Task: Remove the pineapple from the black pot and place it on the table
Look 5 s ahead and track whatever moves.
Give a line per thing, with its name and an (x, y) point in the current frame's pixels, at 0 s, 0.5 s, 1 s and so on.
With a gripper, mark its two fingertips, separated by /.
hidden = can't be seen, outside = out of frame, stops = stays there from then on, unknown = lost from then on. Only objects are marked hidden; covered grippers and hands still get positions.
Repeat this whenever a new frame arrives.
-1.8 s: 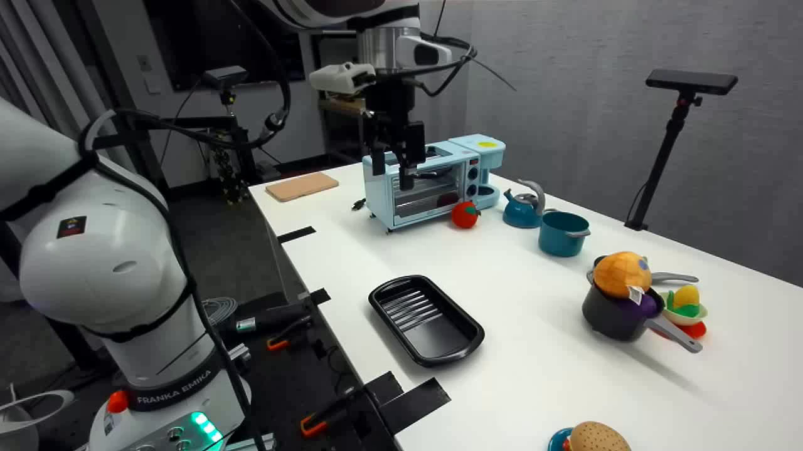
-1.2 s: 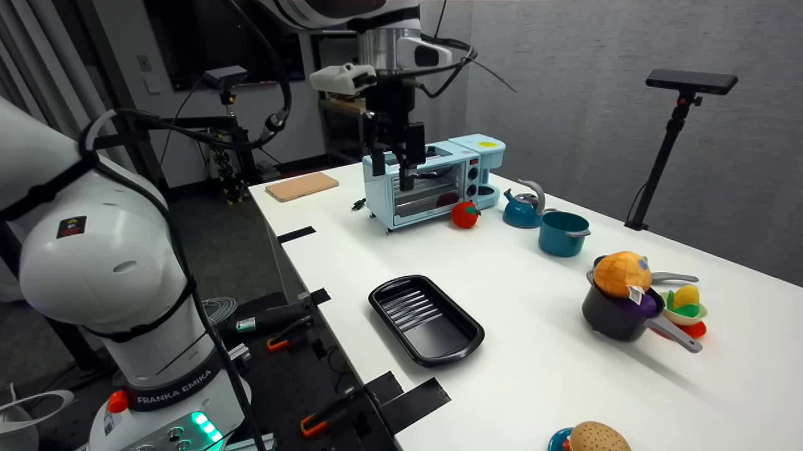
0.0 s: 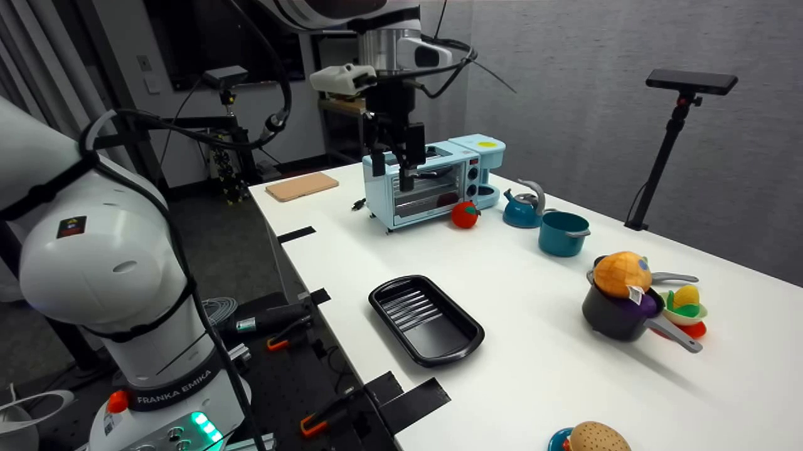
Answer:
gripper: (408, 189)/(382, 176) (408, 189)/(382, 176) (408, 189)/(382, 176) (408, 190)/(382, 177) (425, 191)/(400, 176) (473, 190)/(448, 173) (494, 188)/(470, 171) (495, 188)/(470, 171) (503, 195)/(480, 177) (551, 214)/(529, 193) (611, 234)/(580, 214)

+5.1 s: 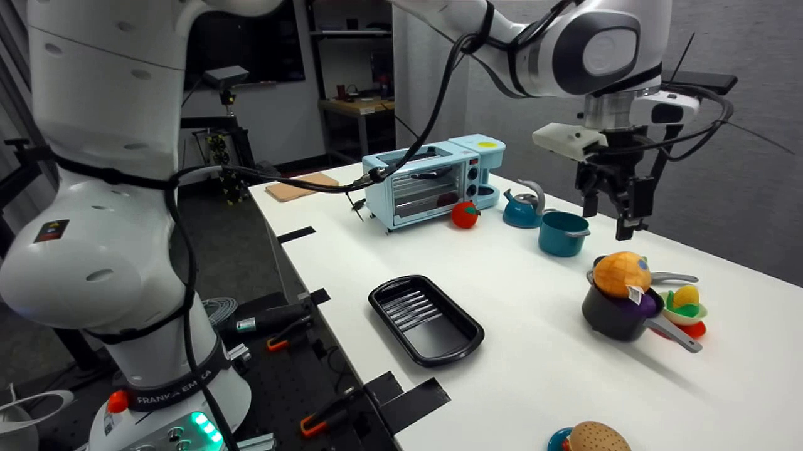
orange plush pineapple: (622, 276) (622, 276) (622, 276) (622, 276) (622, 276) (612, 247) (600, 213) (579, 183) (522, 172) (484, 179) (475, 188)
gripper: (623, 238)/(590, 217) (644, 255)/(610, 235) (643, 269)/(608, 249) (649, 271)/(610, 253) (642, 272)/(604, 254) (635, 268)/(613, 258) (626, 232)/(622, 230) (582, 173)/(579, 172) (522, 162)/(518, 161) (485, 169)/(481, 168) (475, 179)/(472, 179)

